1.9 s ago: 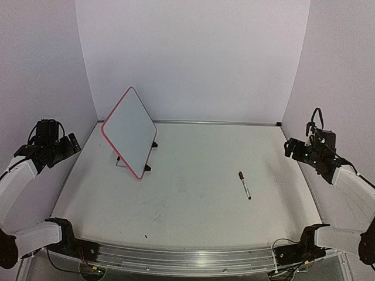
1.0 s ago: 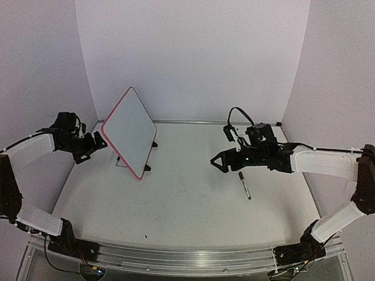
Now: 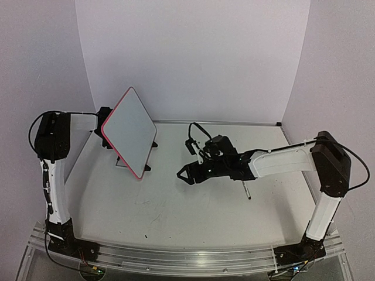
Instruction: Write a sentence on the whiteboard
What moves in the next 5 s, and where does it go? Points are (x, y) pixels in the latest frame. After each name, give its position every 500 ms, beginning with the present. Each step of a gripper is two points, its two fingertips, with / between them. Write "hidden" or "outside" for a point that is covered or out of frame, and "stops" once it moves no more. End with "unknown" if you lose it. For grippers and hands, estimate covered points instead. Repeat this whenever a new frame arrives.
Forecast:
pink-framed whiteboard: (130, 133) (131, 133) (132, 133) (142, 138) (159, 149) (163, 152) (162, 152) (162, 152) (172, 149) (191, 147) (198, 146)
left gripper: (125, 142)/(116, 147) (127, 143)/(118, 147) (129, 144)/(120, 147) (140, 145)/(132, 149) (157, 148)/(150, 154) (153, 142)/(142, 148) (134, 128)/(119, 132) (125, 128)/(108, 133) (119, 130)/(101, 136) (115, 130)/(96, 136) (110, 133)/(91, 139)
right gripper: (177, 175)/(181, 172) (180, 178)/(184, 174) (182, 180)/(186, 177) (183, 183)/(186, 179) (176, 193)/(180, 188) (166, 200)/(172, 193) (161, 202)/(168, 196) (162, 200)/(166, 197) (160, 201)/(169, 193) (151, 198)/(171, 190) (154, 197)/(173, 190)

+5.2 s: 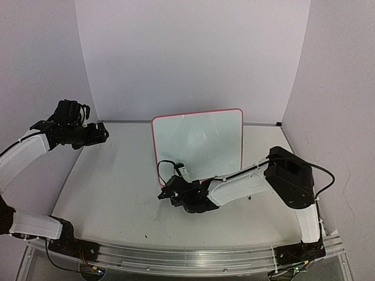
white marker pen: (245, 186) hidden (245, 186) (245, 186) (245, 186) (245, 184) (250, 172) (234, 168) (201, 171) (177, 173) (174, 173)
red marker cap: hidden hidden (241, 175) (241, 175) (241, 175) (241, 173) (246, 157) (228, 152) (191, 155) (164, 157) (161, 157)
left gripper: (108, 135)/(90, 142) (106, 155)/(88, 164) (108, 157)/(90, 167) (109, 160)/(91, 170) (110, 161)/(91, 170) (112, 161)/(95, 171) (120, 158)/(106, 167) (134, 156)/(122, 165) (154, 155)/(144, 163) (168, 154)/(160, 162) (168, 155)/(163, 160)
right gripper: (158, 197)/(175, 190) (202, 195)/(199, 180) (246, 189)/(255, 185) (244, 192)/(253, 189) (243, 192)/(250, 190) (244, 190)/(248, 190) (250, 179)/(253, 177) (234, 175)/(237, 172) (201, 176)/(204, 174) (178, 178)/(180, 175) (176, 179)/(178, 176)

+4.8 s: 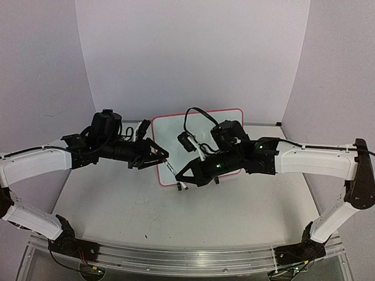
white marker pen: (174, 172) (173, 174) (169, 146) (167, 129) (168, 130) (171, 132) (172, 130) (172, 128) (172, 132) (186, 144) (206, 146)
red marker cap: (161, 156) (161, 159) (152, 135) (146, 121) (149, 123) (152, 125) (152, 123) (152, 121) (152, 125) (136, 118) (123, 140)
left gripper: (169, 155)/(163, 161) (168, 156)/(165, 159) (157, 131)/(154, 135) (151, 115)/(149, 121) (153, 118)/(150, 124) (156, 119)/(154, 125) (157, 117)/(155, 123) (157, 115)/(155, 122) (156, 119)/(154, 125) (140, 112)/(138, 118) (127, 136)/(124, 141)
right gripper: (176, 179)/(178, 176) (175, 180)/(178, 177) (170, 153)/(173, 150) (168, 135)/(169, 130) (171, 134)/(168, 120) (168, 133)/(167, 121) (166, 129)/(167, 123) (166, 127)/(167, 124) (165, 131)/(167, 128) (180, 143)/(181, 140) (200, 146)/(202, 142)

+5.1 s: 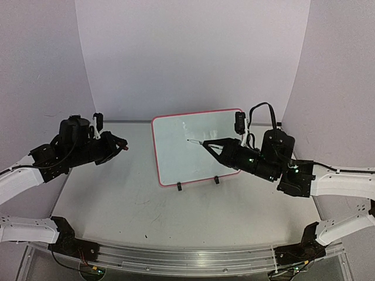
white marker pen: (209, 145) (221, 158) (221, 164) (223, 164) (223, 164) (219, 162) (204, 149) (194, 141) (184, 133) (179, 128) (179, 127)
red marker cap: (122, 146) (129, 190) (133, 194) (137, 195) (139, 195) (134, 194) stops
left gripper: (127, 142)/(124, 147) (132, 188)/(127, 190) (137, 193)/(130, 195) (141, 191)/(127, 193) (143, 187)/(124, 190) (142, 161)/(125, 164) (156, 137)/(147, 139) (156, 138)/(150, 141) (157, 140)/(153, 142) (157, 140)/(155, 143) (158, 140)/(156, 143)
right gripper: (202, 145)/(204, 142) (212, 159)/(213, 156) (212, 164)/(213, 162) (213, 165)/(214, 163) (213, 165)/(215, 163) (210, 164)/(211, 161) (195, 151)/(197, 148) (184, 143)/(186, 140) (173, 134)/(175, 132) (168, 130)/(170, 127) (168, 128)/(170, 125)

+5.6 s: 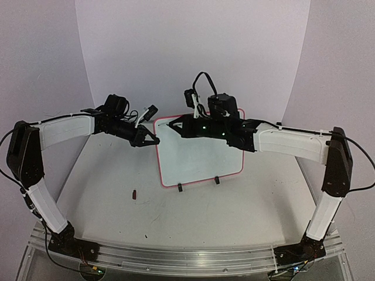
white marker pen: (179, 125) (178, 128) (179, 136) (180, 136) (179, 134) (179, 133) (181, 133) (182, 131) (182, 127) (180, 128) (182, 135)
right gripper: (168, 125)/(170, 123) (168, 129)/(169, 126) (169, 138)/(171, 135) (170, 137)/(171, 135) (169, 134)/(171, 132) (169, 134)/(171, 131) (171, 134)/(173, 132) (172, 131)/(173, 129) (172, 127)/(173, 125) (171, 129)/(172, 126) (172, 136)/(173, 133)

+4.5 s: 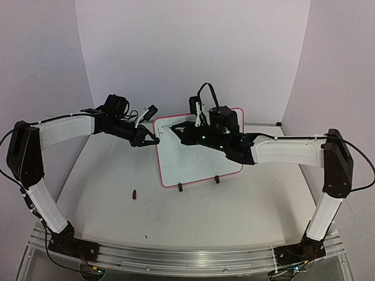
white marker pen: (180, 128) (182, 135) (183, 141) (184, 135) (185, 131) (183, 131) (184, 133) (185, 135) (187, 136) (186, 134) (185, 131)
right gripper: (171, 129)/(172, 126) (172, 136)/(173, 133) (173, 142)/(175, 139) (174, 135)/(176, 133) (175, 131)/(177, 128) (174, 131)/(175, 129) (174, 134)/(176, 131) (175, 135)/(177, 132) (177, 136)/(179, 133) (176, 134)/(177, 131) (174, 131)/(176, 129)

